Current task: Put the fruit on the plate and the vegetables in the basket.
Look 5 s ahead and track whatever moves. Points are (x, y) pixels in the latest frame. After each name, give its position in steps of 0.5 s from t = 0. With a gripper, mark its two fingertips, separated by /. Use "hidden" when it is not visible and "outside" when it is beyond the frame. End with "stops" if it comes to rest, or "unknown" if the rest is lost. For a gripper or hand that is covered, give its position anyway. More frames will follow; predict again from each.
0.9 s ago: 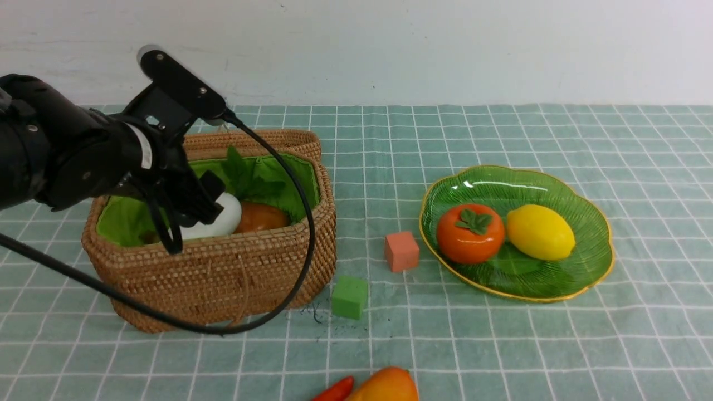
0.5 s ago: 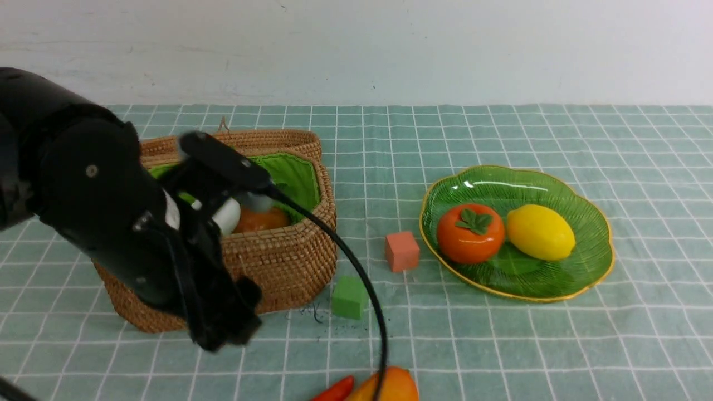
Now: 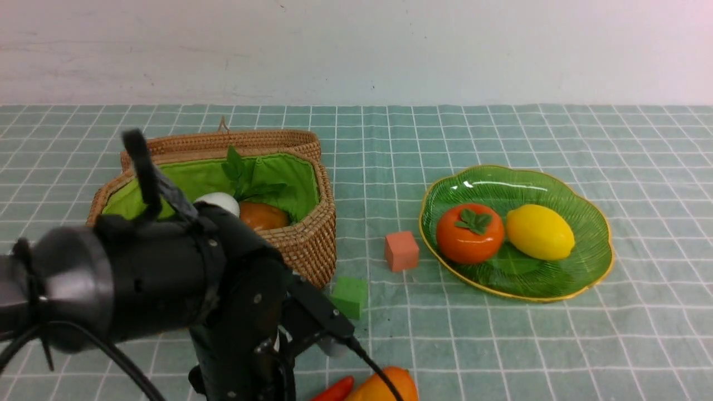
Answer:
red-orange carrot: (321, 398) (301, 400) (217, 156) (231, 183) (239, 226) hidden hidden hidden (239, 226) stops
orange mango: (383, 393) (383, 393) (383, 393) (383, 393) (383, 393) hidden (402, 365) (547, 168) (563, 225) (554, 237) (537, 224)
yellow lemon: (540, 232) (540, 232) (540, 232) (540, 232) (540, 232) (540, 232) (540, 232) (540, 232) (547, 220) (529, 203) (505, 188)
robot's left gripper: outside outside (132, 137)/(152, 175) (163, 153)/(193, 209) (264, 303)/(311, 348) (341, 395)/outside (373, 390)/outside (520, 191)/(572, 210) (525, 234)/(582, 256) (509, 191)/(558, 220) (139, 77)/(139, 77)

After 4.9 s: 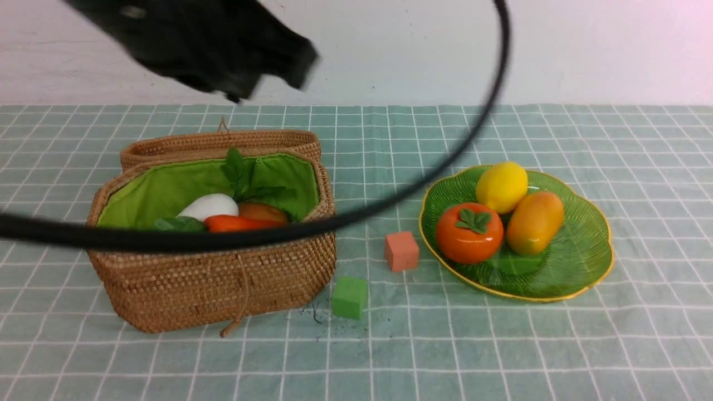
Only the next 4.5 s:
orange mango: (535, 223) (546, 228) (559, 236) (557, 235) stops
yellow lemon: (502, 187) (514, 193) (516, 198) stops
robot's left gripper: (232, 81)/(233, 81) (14, 390)/(14, 390) outside (6, 369)/(6, 369) outside outside stops

